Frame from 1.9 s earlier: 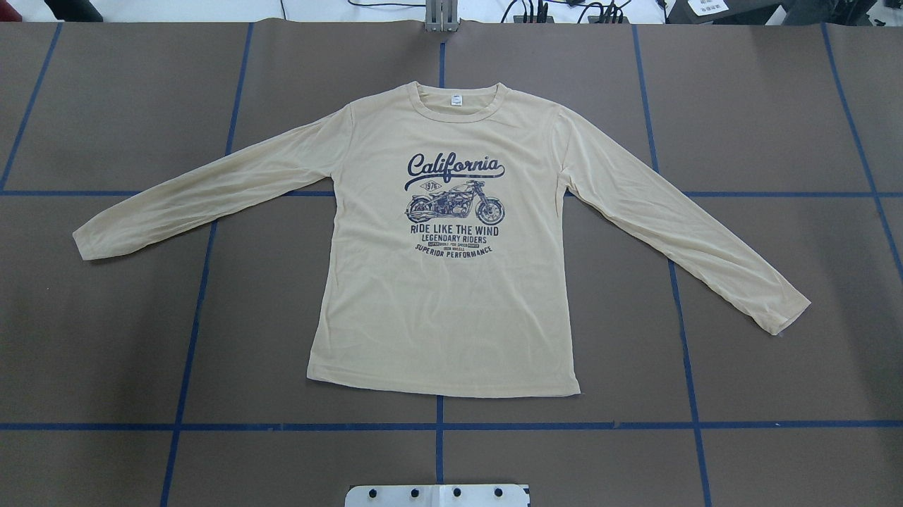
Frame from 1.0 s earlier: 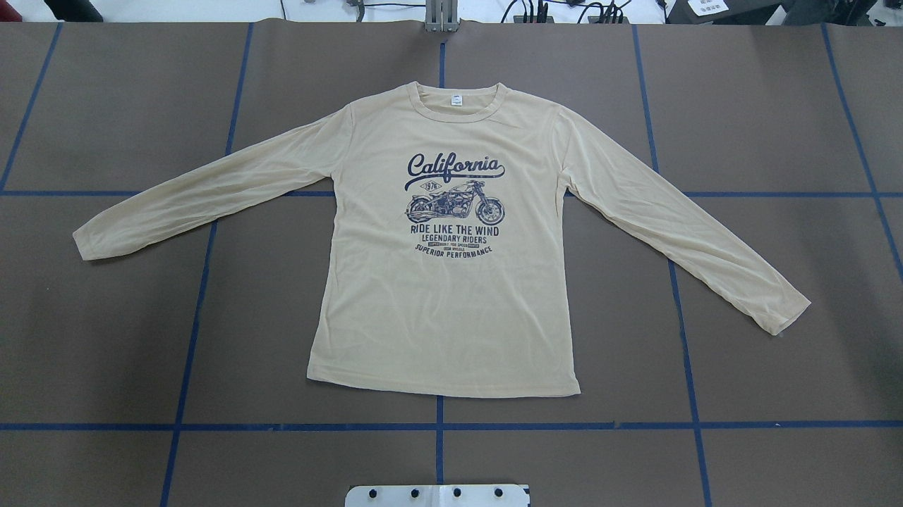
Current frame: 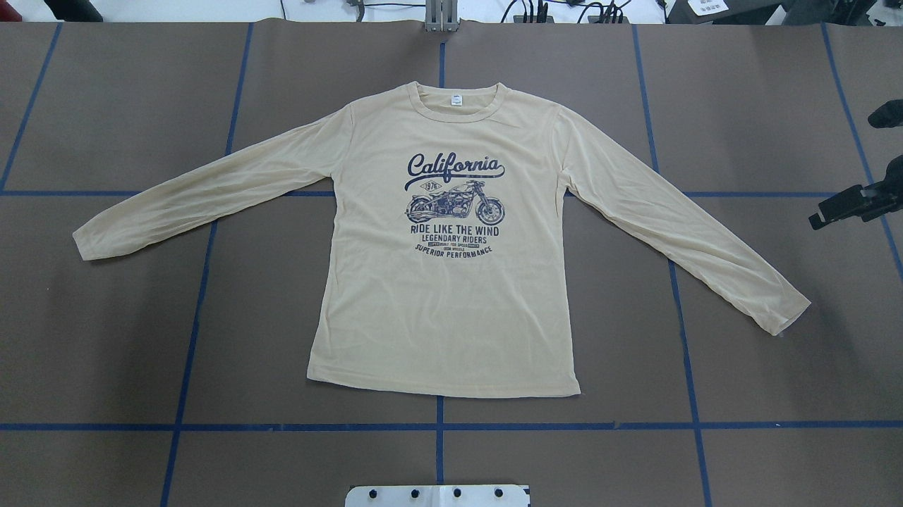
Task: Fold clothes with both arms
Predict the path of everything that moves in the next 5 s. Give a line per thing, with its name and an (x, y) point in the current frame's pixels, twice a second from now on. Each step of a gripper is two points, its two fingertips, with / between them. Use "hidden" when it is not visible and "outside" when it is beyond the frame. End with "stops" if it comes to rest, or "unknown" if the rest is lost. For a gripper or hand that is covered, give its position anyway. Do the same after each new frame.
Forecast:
cream long-sleeve shirt: (446, 235) (446, 235) (446, 235) (446, 235) (446, 235) (445, 235) (443, 235) (431, 233) (420, 233) (409, 234) (409, 235)
robot's right gripper: (802, 241)/(846, 232) (771, 283)/(813, 275) (769, 298)/(813, 289) (775, 303)/(813, 296) (785, 301)/(794, 299) (783, 292)/(783, 292) (747, 262)/(747, 262) (663, 171)/(664, 171) (549, 51)/(549, 51) (413, 71)/(413, 72) (371, 104)/(371, 104)

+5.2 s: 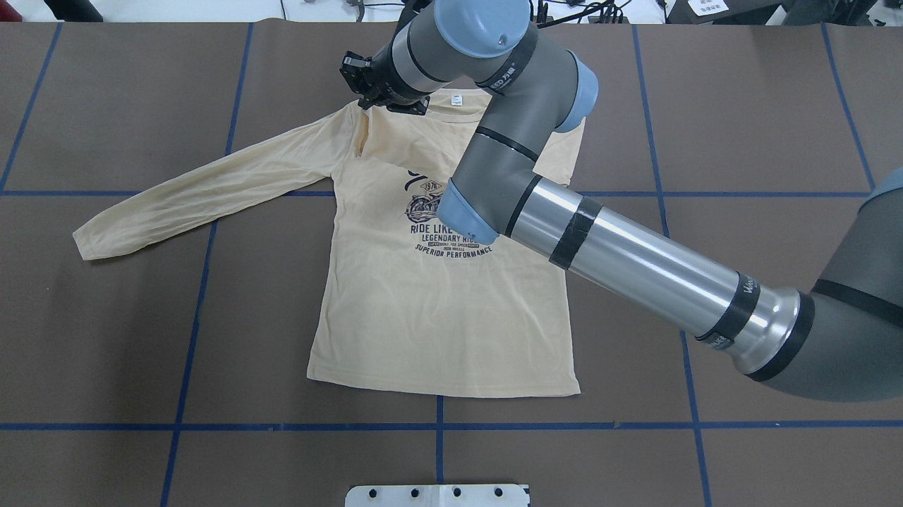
robot's left gripper: outside outside outside outside outside/(26, 169) (29, 196)/(79, 196) (56, 216)/(102, 218) (60, 223)/(101, 226) (66, 230)/(102, 232) (75, 233)/(99, 235) (91, 233)/(92, 233)
robot's right gripper: (364, 102)/(365, 102) (346, 107)/(355, 111) (321, 95)/(368, 119) (344, 103)/(396, 128) (432, 138)/(486, 148) (550, 155)/(606, 154) (613, 165)/(670, 155) stops

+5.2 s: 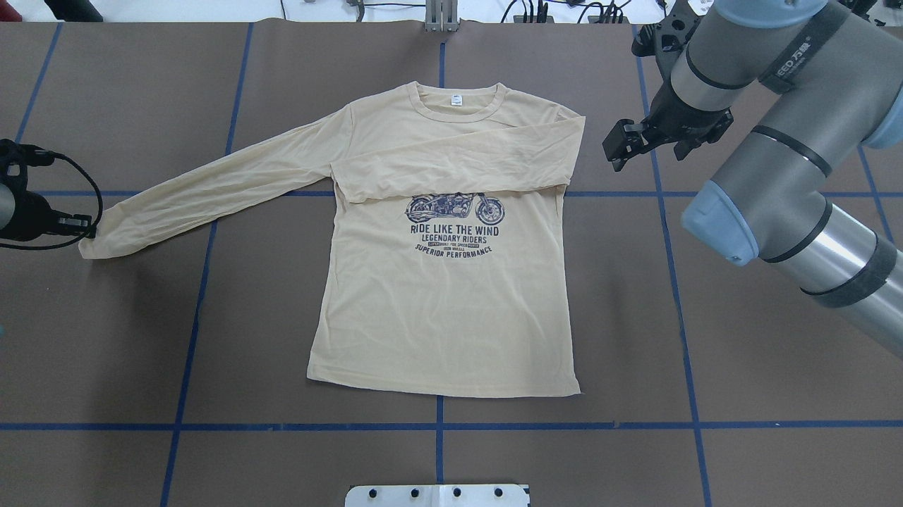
cream long-sleeve shirt: (409, 235) (408, 234) (407, 232) (409, 230) (427, 231) (444, 237) stops
robot's left gripper: (91, 232)/(92, 232) (106, 230)/(107, 230) (95, 187)/(95, 187) (97, 112)/(98, 112) (204, 65)/(205, 64) (353, 102)/(354, 101) (442, 148)/(442, 147) (475, 157)/(476, 156) (511, 186)/(512, 185) (523, 220)/(524, 219) (529, 228)/(554, 209)
robot's right gripper: (617, 167)/(674, 156) (619, 168)/(676, 158) (651, 183)/(708, 173) (718, 228)/(777, 215) (751, 265)/(810, 253) (752, 270)/(812, 259) (753, 269)/(813, 259) (752, 268)/(811, 258) (751, 267)/(809, 258) stops

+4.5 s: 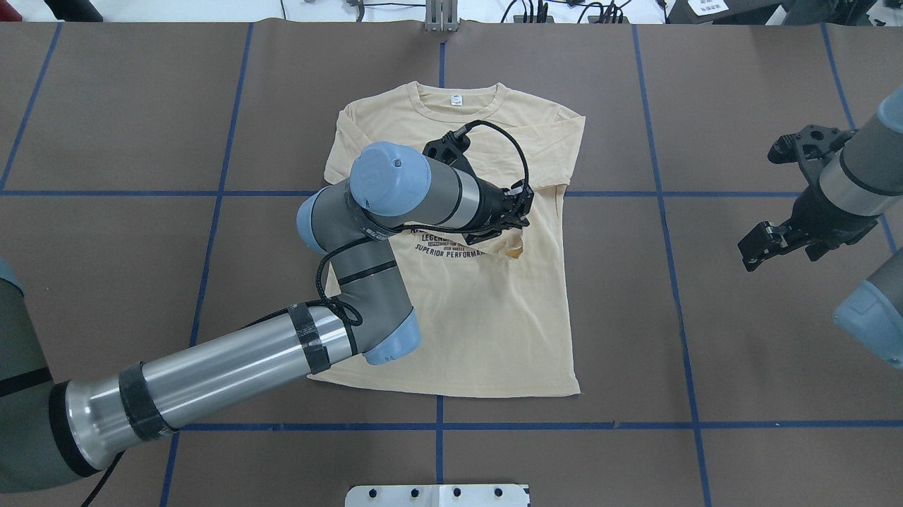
robot's left gripper: (523, 220)/(524, 219) (529, 228)/(554, 210) (492, 221)/(534, 188) (403, 229)/(448, 198) (352, 234)/(402, 205) (349, 233)/(399, 203) (349, 233)/(399, 203) (349, 232)/(399, 202) (349, 231)/(400, 201) (350, 231)/(401, 200) (335, 261)/(385, 234)
robot's right gripper: (749, 266)/(807, 257) (746, 266)/(804, 257) (706, 256)/(763, 249) (620, 282)/(674, 282) (557, 344)/(609, 347) (537, 354)/(587, 357) (540, 360)/(584, 362) (541, 363)/(579, 365) (561, 367)/(564, 367) (566, 368)/(566, 368) (558, 366)/(558, 366)

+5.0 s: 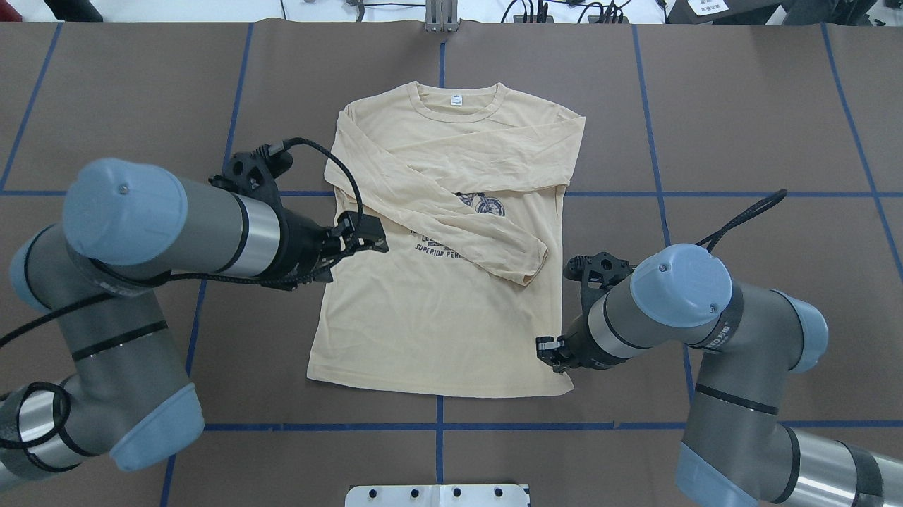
cream long-sleeve shirt: (450, 241) (450, 241) (450, 241) (450, 240) (450, 239) (450, 238) (450, 238) (454, 247) (463, 270) (466, 257) (463, 222)
robot's left gripper: (334, 268)/(385, 241) (317, 340)/(369, 320) (296, 360)/(346, 342) (292, 362)/(337, 346) (299, 375)/(340, 362) (306, 375)/(337, 365) (325, 365)/(326, 365) (319, 370)/(320, 370) (319, 407)/(320, 407) (323, 395)/(324, 395) (297, 264)/(299, 264)
robot's right gripper: (557, 365)/(557, 365) (549, 361)/(549, 361) (551, 354)/(551, 354) (554, 347)/(554, 347) (557, 343)/(557, 343) (558, 341)/(558, 341) (558, 339)/(558, 339) (578, 352)/(578, 352) (610, 393)/(610, 393) (609, 364)/(609, 364) (595, 245)/(595, 245)

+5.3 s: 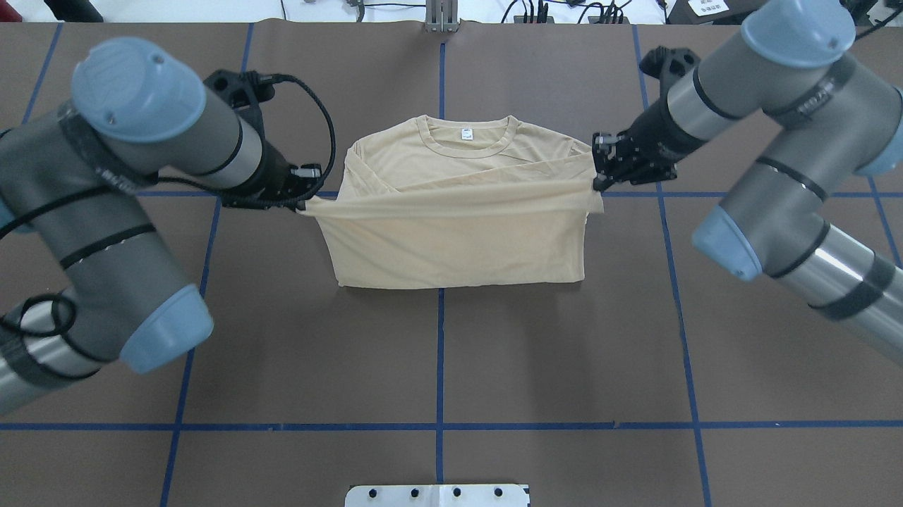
robot's left gripper: (303, 186)/(305, 185) (319, 153)/(320, 153) (342, 142)/(342, 142) (359, 133)/(360, 133) (353, 136)/(354, 135) (348, 135)/(363, 131) (324, 129)/(370, 117) (310, 130)/(359, 116) stops
robot's right gripper: (597, 165)/(597, 165) (588, 133)/(588, 133) (584, 147)/(584, 147) (585, 150)/(585, 150) (587, 150)/(587, 150) (584, 147)/(585, 148) (563, 138)/(602, 149) (561, 181)/(609, 196) (546, 237)/(594, 250) (545, 254)/(589, 264) (556, 258)/(574, 262)

